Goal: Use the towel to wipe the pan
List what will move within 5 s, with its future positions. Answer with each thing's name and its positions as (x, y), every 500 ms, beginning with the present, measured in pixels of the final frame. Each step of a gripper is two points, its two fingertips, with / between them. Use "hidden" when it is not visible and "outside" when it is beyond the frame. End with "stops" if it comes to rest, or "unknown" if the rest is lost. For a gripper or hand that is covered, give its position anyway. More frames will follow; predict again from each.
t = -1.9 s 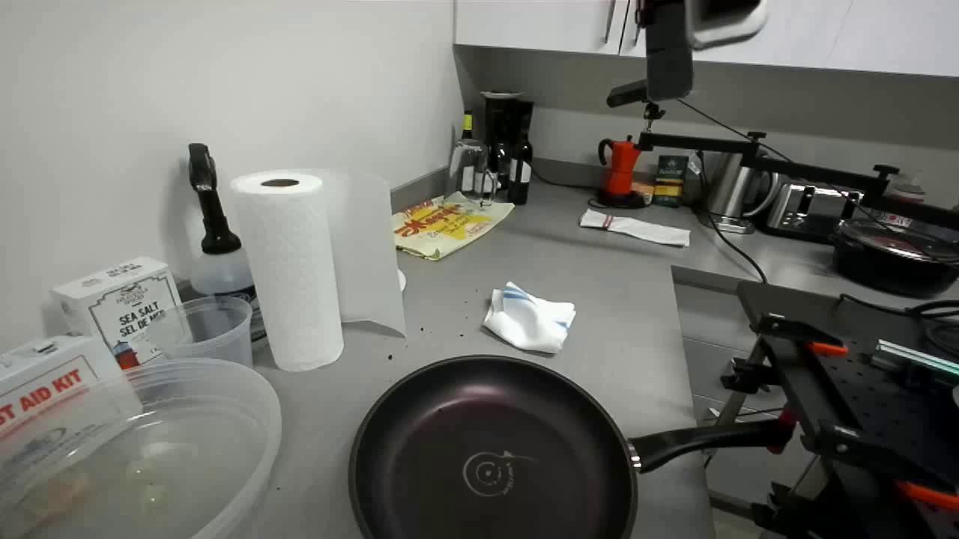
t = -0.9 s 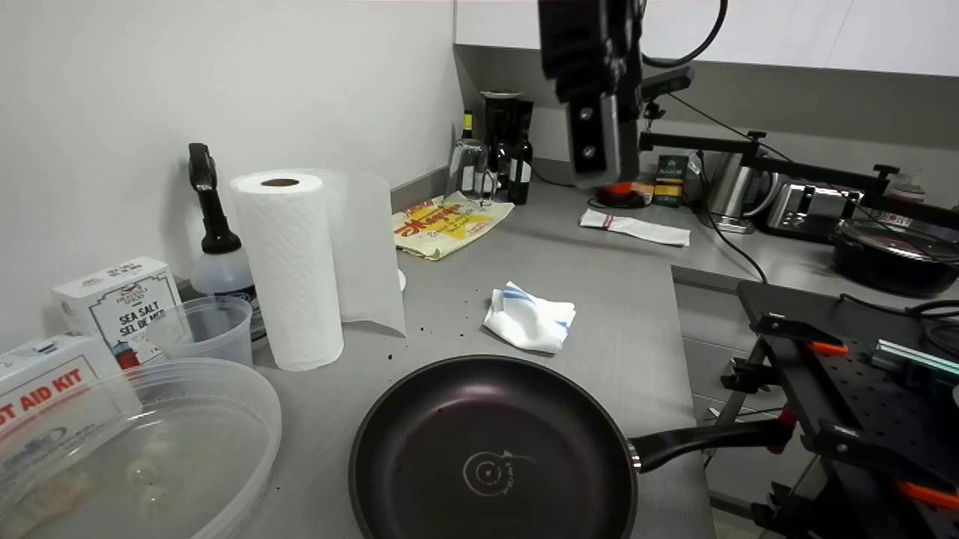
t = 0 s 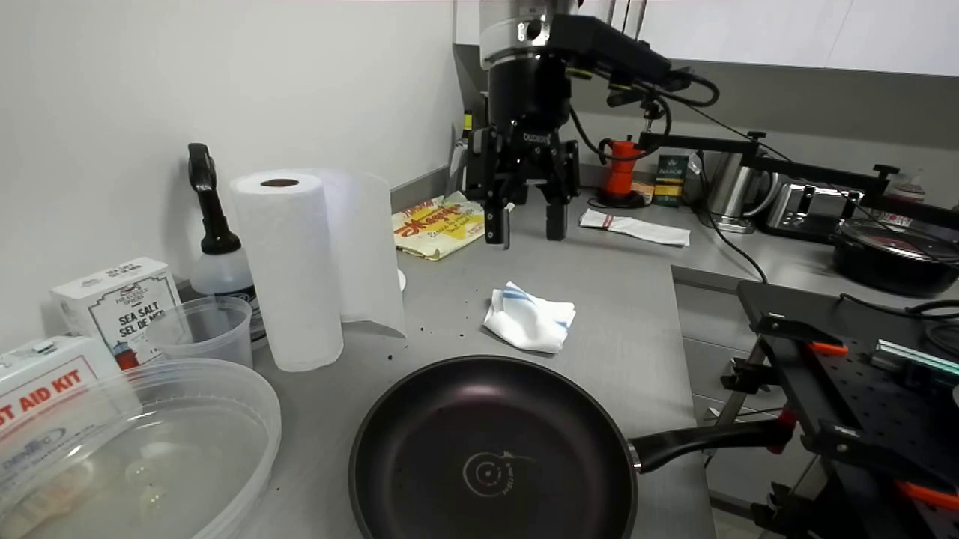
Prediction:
gripper: (554, 240)/(501, 251) (527, 241)/(477, 249) (529, 239)/(484, 249) (540, 238)/(496, 247) (558, 252)/(516, 261) (558, 284)/(515, 293) (550, 292)/(509, 300) (556, 301)/(515, 310) (553, 310)/(513, 319) (548, 315)/(508, 324) (536, 321)/(517, 325)

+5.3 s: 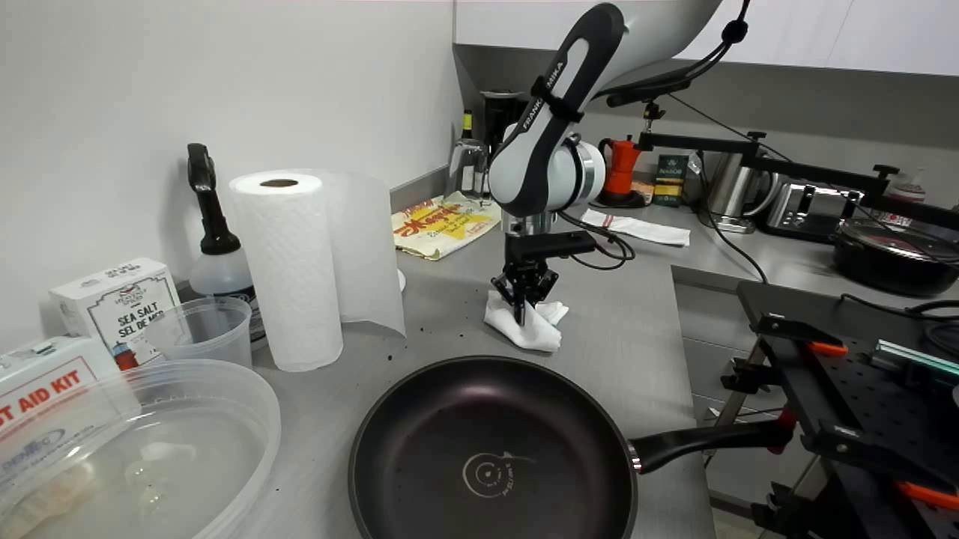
white towel with blue stripes: (526, 320) (525, 320) (509, 314) (482, 308) (451, 306) (420, 303) (429, 326) (448, 349) (464, 351) (471, 365) (472, 368)
gripper: (529, 322)/(523, 323) (529, 322)/(523, 323) (519, 317)/(513, 318) (487, 294)/(481, 295) (446, 279)/(439, 280) (425, 292)/(417, 293) (432, 327)/(423, 330) (458, 343)/(449, 347) (471, 342)/(463, 345) (477, 359)/(471, 363) (478, 361)/(472, 365)

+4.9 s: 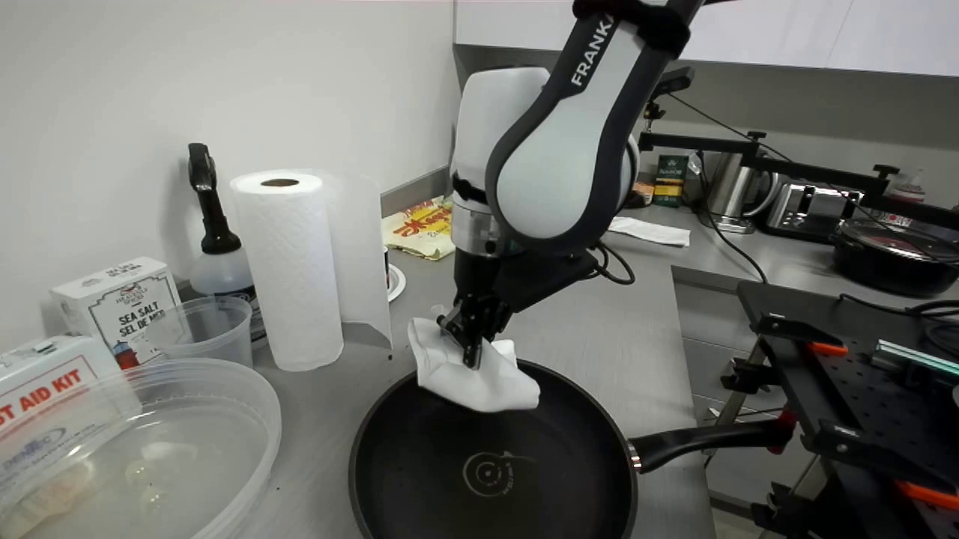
white towel with blue stripes: (472, 368) (473, 369) (473, 370) (475, 384) (476, 399) (478, 415) (468, 455) (456, 497) (444, 522) (428, 532) (378, 515)
gripper: (478, 362)/(472, 366) (480, 360)/(474, 364) (480, 363)/(474, 367) (484, 370)/(478, 374) (489, 383)/(484, 387) (485, 412)/(479, 417) (475, 448)/(468, 453) (468, 494)/(461, 501) outside outside (396, 528)/(382, 534)

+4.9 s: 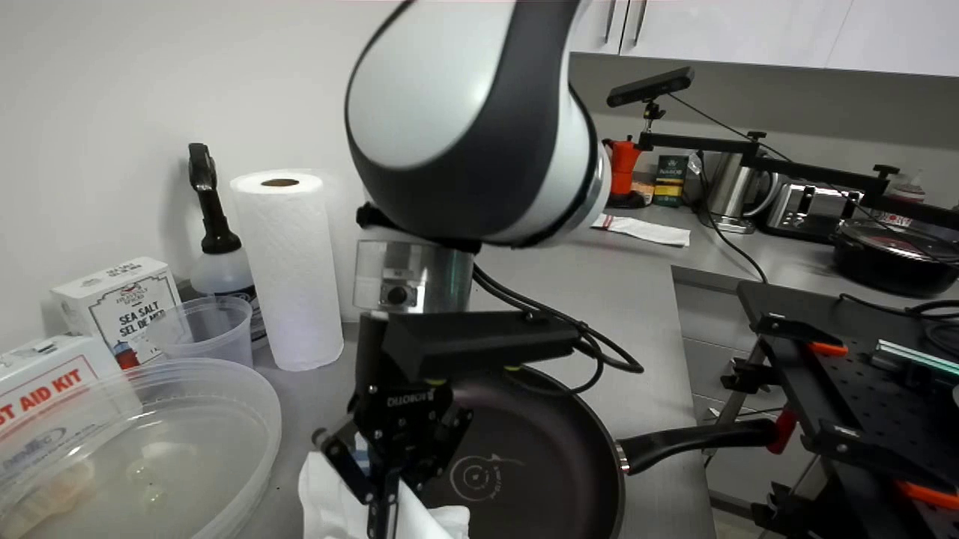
white towel with blue stripes: (378, 532) (378, 407) (428, 302) (461, 277) (487, 282) (504, 298) (515, 312) (520, 319) stops
gripper: (403, 538)/outside (389, 403)/(377, 406) (436, 286)/(428, 287) (485, 259)/(478, 260) (499, 275)/(493, 276) (512, 292)/(506, 293) (524, 307)/(518, 309) (529, 313)/(518, 315) (542, 310)/(508, 318) (533, 285)/(488, 294) (535, 257)/(489, 265)

